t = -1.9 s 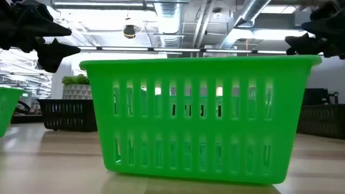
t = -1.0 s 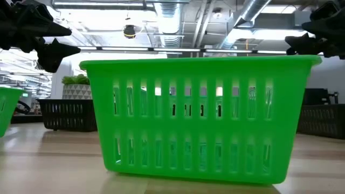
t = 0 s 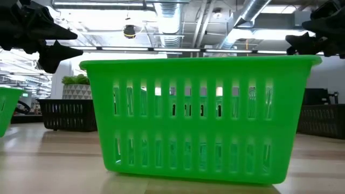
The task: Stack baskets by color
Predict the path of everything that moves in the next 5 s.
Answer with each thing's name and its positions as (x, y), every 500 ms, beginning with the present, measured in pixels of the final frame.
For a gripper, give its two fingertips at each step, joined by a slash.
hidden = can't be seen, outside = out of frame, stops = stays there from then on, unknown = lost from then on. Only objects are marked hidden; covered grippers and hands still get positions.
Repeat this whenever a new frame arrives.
white plastic basket: hidden hidden hidden hidden hidden hidden hidden hidden (193, 61) (177, 87) hidden
robot's left gripper: (83, 52)/(78, 38) (84, 55)/(83, 42) (84, 54)/(83, 40) (83, 10)/outside (88, 12)/outside (92, 18)/(93, 3) (91, 19)/(92, 5) stops
robot's right gripper: (303, 23)/(284, 37) outside/(285, 11) (279, 9)/(271, 26) outside (248, 50)/(253, 51) (250, 106)/(256, 104) (249, 118)/(249, 118) (237, 83)/(237, 82) (188, 64)/(188, 64) (181, 95)/(181, 95) (179, 102)/(179, 102)

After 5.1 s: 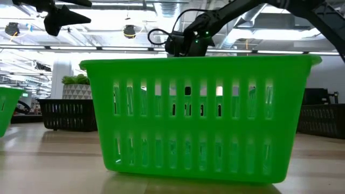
robot's right gripper: (180, 103)/(180, 103) (183, 102)/(183, 101) (167, 73)/(168, 73) (137, 57)/(138, 57) (126, 73)/(128, 72) (122, 86)/(124, 83) (124, 87)/(127, 85) (125, 87)/(128, 85) (120, 80)/(123, 78) (119, 93)/(122, 90) (120, 101)/(124, 98)

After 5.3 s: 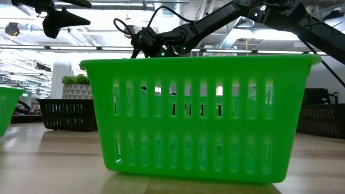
white plastic basket: hidden hidden (176, 62) (180, 81) (181, 89) hidden hidden hidden hidden hidden hidden
robot's right gripper: (121, 107)/(124, 103) (121, 100)/(122, 99) (145, 54)/(145, 54) (155, 72)/(155, 72) (156, 75)/(156, 75) (156, 78)/(157, 78) (153, 79)/(161, 79) (168, 63)/(176, 61) (215, 18)/(222, 20) (292, 55)/(303, 54) (290, 104)/(303, 105)

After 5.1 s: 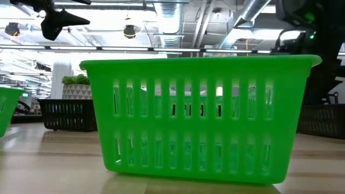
black slotted basket: (325, 121) (324, 120) (249, 86) (202, 63) (203, 84) (204, 93) (204, 98) hidden hidden hidden hidden
robot's right gripper: (291, 108)/(304, 109) (299, 116)/(300, 116) (234, 66)/(234, 66) (193, 55)/(194, 55) (203, 84)/(203, 83) (199, 87)/(199, 87) (199, 94)/(200, 94) (201, 107)/(201, 106) (193, 108)/(193, 106) (187, 92)/(187, 90) (145, 51)/(143, 51)

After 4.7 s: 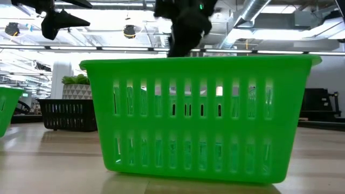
black slotted basket: (75, 115) (75, 115) (75, 115) (75, 115) (76, 115) (82, 114) (102, 112) (108, 102) (118, 96) (127, 85) (156, 81)
robot's right gripper: (167, 69)/(165, 69) (130, 37)/(129, 37) (114, 50)/(112, 46) (108, 78)/(103, 73) (112, 106)/(107, 100) (111, 106)/(109, 102) (107, 100)/(107, 100) (106, 74)/(106, 74) (111, 72)/(111, 72) (121, 63)/(121, 63) (157, 38)/(157, 38)

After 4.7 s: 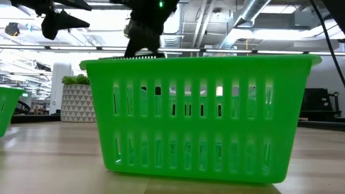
black slotted basket: (131, 80) (168, 81) (200, 85) (205, 97) (206, 100) hidden hidden hidden hidden hidden hidden
robot's right gripper: (127, 56)/(127, 56) (176, 44)/(176, 44) (193, 59)/(193, 59) (196, 77)/(196, 77) (194, 90)/(194, 87) (195, 53)/(196, 52) (332, 34)/(324, 40) outside outside outside (303, 61)/(302, 61)

